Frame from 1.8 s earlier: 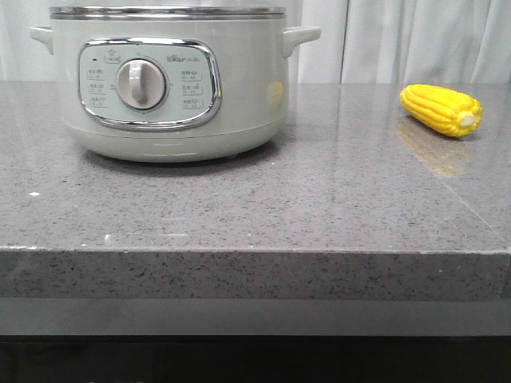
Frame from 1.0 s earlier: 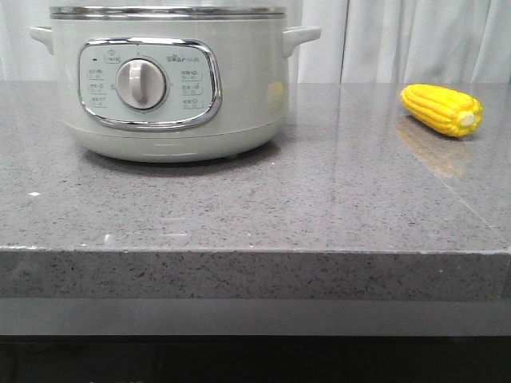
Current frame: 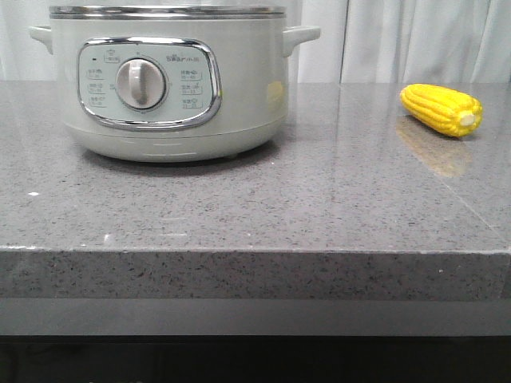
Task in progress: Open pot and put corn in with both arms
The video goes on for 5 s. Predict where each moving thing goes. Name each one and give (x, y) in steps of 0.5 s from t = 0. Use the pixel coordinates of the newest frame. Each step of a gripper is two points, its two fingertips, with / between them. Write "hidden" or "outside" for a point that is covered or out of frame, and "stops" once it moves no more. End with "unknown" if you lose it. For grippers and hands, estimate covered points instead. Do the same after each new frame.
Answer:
robot's right gripper: outside outside outside outside outside outside outside outside outside outside (448, 49)/(499, 51)

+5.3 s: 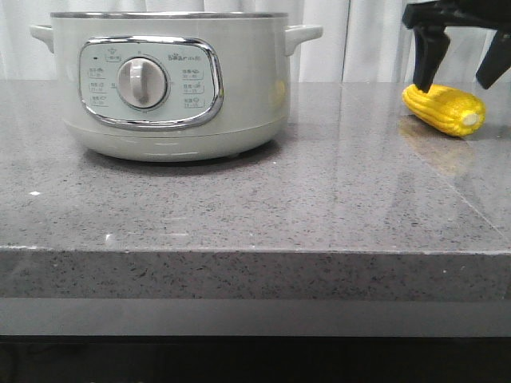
yellow corn cob: (442, 109) (441, 109) (426, 63) (407, 1) hidden (194, 4) hidden hidden hidden hidden hidden
robot's right gripper: (426, 78)/(473, 80) (420, 106)/(460, 107) (426, 111)/(457, 112) outside outside (191, 16)/(221, 17) (187, 9)/(225, 10) outside outside outside outside

